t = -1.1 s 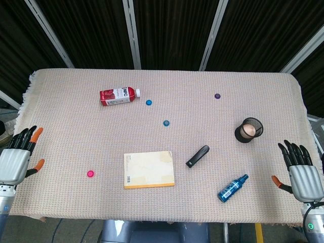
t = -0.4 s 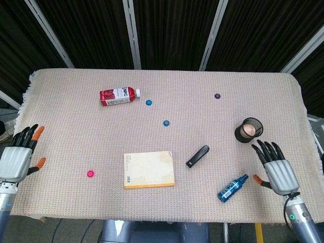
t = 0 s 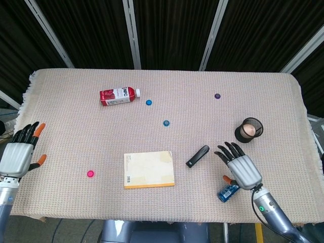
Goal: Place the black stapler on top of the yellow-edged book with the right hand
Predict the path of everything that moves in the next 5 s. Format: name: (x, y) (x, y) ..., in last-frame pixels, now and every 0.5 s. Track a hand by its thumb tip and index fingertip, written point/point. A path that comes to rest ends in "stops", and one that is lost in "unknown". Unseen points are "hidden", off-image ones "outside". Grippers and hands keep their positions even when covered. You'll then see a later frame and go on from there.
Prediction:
black stapler: (198, 156) (198, 156) (198, 156) (198, 156) (203, 160) (203, 163) (182, 170) (158, 174) (149, 171) (148, 168) (148, 168)
left robot hand: (45, 155)/(44, 124) (45, 154)/(45, 123) (42, 153)/(40, 122) (43, 154)/(40, 123) (46, 155)/(46, 125) (47, 155)/(47, 125) (50, 154)/(51, 123) stops
right robot hand: (224, 176)/(214, 152) (196, 178)/(185, 157) (189, 172)/(178, 154) (196, 169)/(186, 155) (201, 168)/(195, 156) (199, 169)/(194, 157) (179, 176)/(172, 164) (154, 180)/(147, 168) (147, 177)/(137, 161) (152, 174)/(135, 149) (192, 155)/(181, 126)

